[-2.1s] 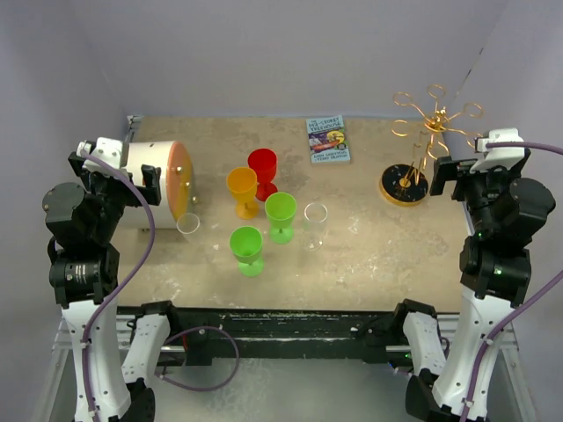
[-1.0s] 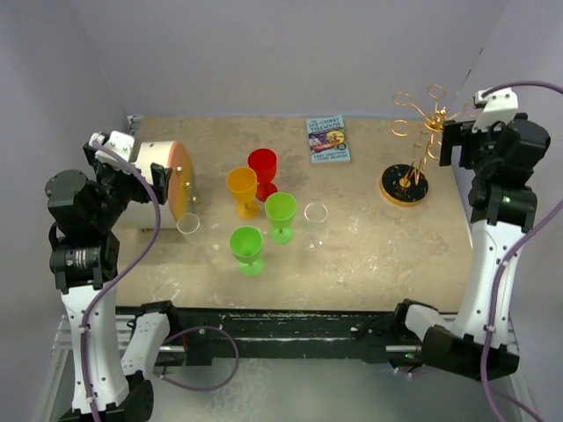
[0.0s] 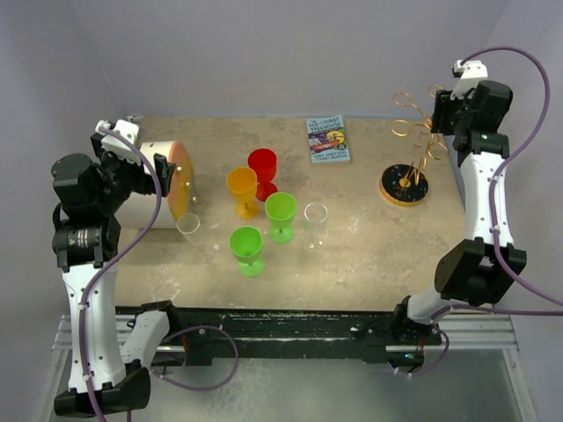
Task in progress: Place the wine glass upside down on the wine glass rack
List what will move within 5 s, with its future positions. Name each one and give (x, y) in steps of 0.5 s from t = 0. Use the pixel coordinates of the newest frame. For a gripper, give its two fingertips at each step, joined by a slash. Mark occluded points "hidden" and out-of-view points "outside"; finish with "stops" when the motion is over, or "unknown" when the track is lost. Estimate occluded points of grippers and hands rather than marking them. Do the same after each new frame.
gold wire glass rack: (422, 149) (419, 150) (397, 158) (373, 171) (367, 177) stops
clear champagne flute: (196, 236) (196, 236) (196, 236) (196, 236) (196, 236) (196, 236) (196, 236) (196, 236) (195, 232) (192, 213) (199, 160)
robot's left gripper: (137, 150)/(174, 163) (137, 150)/(175, 163) (142, 153)/(178, 167) (152, 160)/(185, 178) (159, 180)/(186, 201) (167, 197)/(179, 210) (182, 205)/(190, 217) (186, 210)/(189, 216) (187, 215)/(187, 216) (178, 200)/(178, 200) (174, 152)/(174, 152)
robot's right gripper: (433, 117)/(452, 115) (431, 114)/(439, 113) (406, 124)/(413, 122) (378, 143)/(385, 140) (373, 147)/(380, 144) (365, 147)/(390, 135) (369, 149)/(397, 135) (370, 152)/(399, 139) (375, 151)/(404, 138) (378, 150)/(409, 137) (376, 137)/(403, 117)

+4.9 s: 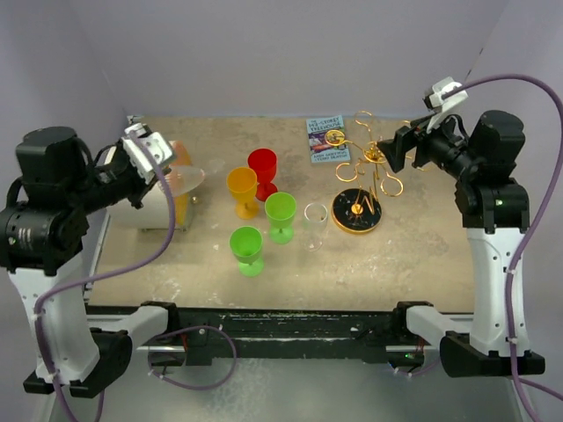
clear champagne flute: (189, 178) (223, 113) (235, 105) (237, 112) (238, 114) (256, 105) (335, 70) (390, 76) (397, 104) (390, 118) (382, 130)
robot's left gripper: (172, 167)/(172, 167) (190, 106)/(190, 106) (199, 95)/(199, 95) (203, 102)/(203, 102) (203, 105)/(203, 105) (185, 99)/(207, 125) (153, 110)/(190, 136) (147, 117)/(185, 141) (147, 118)/(185, 143) (148, 120)/(186, 146) (151, 123)/(188, 149)
robot's right gripper: (378, 142)/(409, 123) (343, 130)/(361, 112) (297, 121)/(309, 109) (284, 110)/(289, 106) (287, 104)/(287, 104) (305, 92)/(305, 92) (390, 63)/(391, 63) (435, 62)/(435, 62) (423, 84)/(423, 84) (409, 98)/(409, 98) (400, 107)/(401, 107)

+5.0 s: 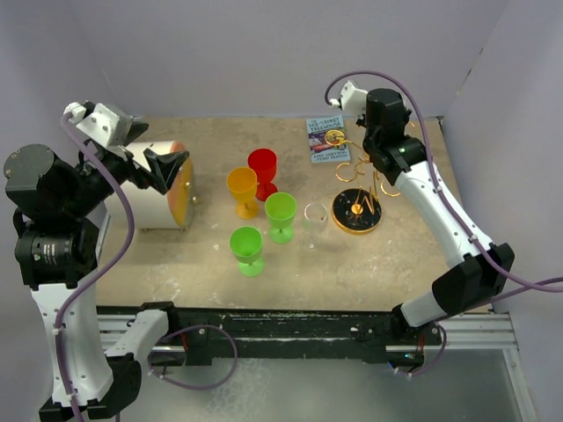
clear champagne flute: (383, 129) (378, 136) (372, 139) (365, 141) (358, 141) (355, 138) (355, 137) (357, 134) (357, 134) stops
robot's right gripper: (401, 106)/(402, 106) (392, 112)/(392, 112) (384, 112)/(384, 112) (374, 115)/(374, 115) (368, 118)/(368, 118) (366, 117)/(366, 117) (366, 114)/(366, 114) (368, 108)/(368, 108) (368, 109)/(368, 109) (362, 113)/(362, 113) (363, 112)/(363, 112)

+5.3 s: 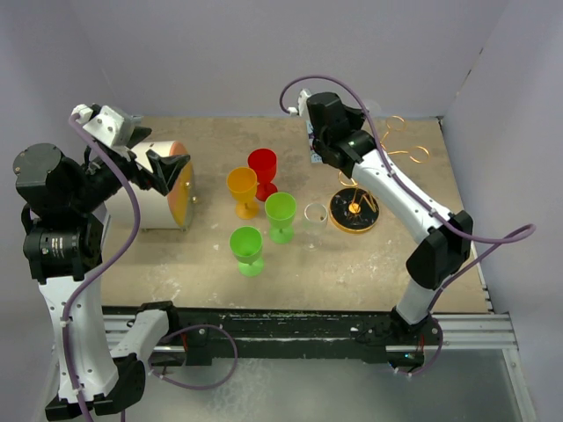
clear champagne flute: (352, 134) (349, 138) (348, 141) (348, 142) (345, 144) stops
robot's left gripper: (153, 128)/(189, 153) (153, 127)/(188, 152) (154, 128)/(188, 152) (152, 127)/(187, 152) (151, 128)/(186, 152) (151, 128)/(186, 152) (151, 128)/(186, 152) (151, 128)/(186, 152) (152, 130)/(187, 153) (199, 158)/(222, 185) (238, 204)/(247, 228)
robot's right gripper: (364, 110)/(364, 110) (361, 117)/(361, 117) (360, 120)/(360, 120) (358, 120)/(358, 120) (353, 118)/(354, 118) (347, 117)/(348, 114) (339, 114)/(343, 108) (330, 118)/(335, 111) (304, 119)/(313, 107) (313, 117)/(332, 95) (365, 131)/(392, 107)

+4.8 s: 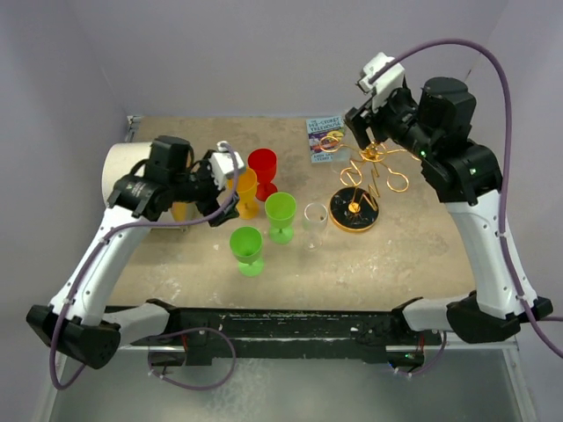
green plastic wine glass: (247, 251) (247, 251) (247, 251) (236, 255) (230, 232) (247, 176) (265, 115) (270, 109) (274, 103) (279, 97) (305, 84)
robot's left gripper: (226, 186)/(239, 214) (243, 214)/(248, 231) (247, 230)/(248, 236) (238, 241)/(238, 241) (222, 215)/(222, 215) (232, 153)/(232, 153) (245, 94)/(245, 94) (249, 90)/(249, 90) (249, 88)/(249, 88) (245, 87)/(252, 95) (204, 86)/(235, 122)
robot's right gripper: (345, 119)/(370, 93) (378, 139)/(406, 116) (379, 143)/(407, 122) (386, 143)/(416, 121) (383, 146)/(409, 124) (349, 144)/(367, 120) (323, 119)/(337, 106) (305, 109)/(312, 106) (304, 106)/(308, 105) (311, 100)/(311, 100) (345, 80)/(345, 80)

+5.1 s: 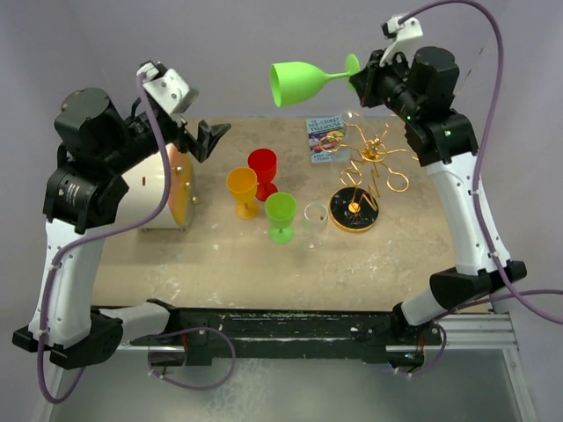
green plastic wine glass: (311, 81) (401, 61) (453, 110) (450, 126) (425, 136) (406, 148) (396, 152) (389, 154) (385, 153) (384, 151) (383, 149)
robot's left gripper: (198, 87)/(230, 123) (186, 98)/(219, 132) (185, 106)/(217, 139) (181, 108)/(213, 142) (182, 111)/(213, 146) stops
robot's right gripper: (353, 76)/(354, 76) (455, 59)/(455, 59) (487, 102)/(487, 102) (479, 111)/(479, 110) (448, 117)/(448, 117) (428, 124)/(428, 124) (410, 124)/(410, 124) (401, 125)/(401, 125) (396, 123)/(396, 122) stops

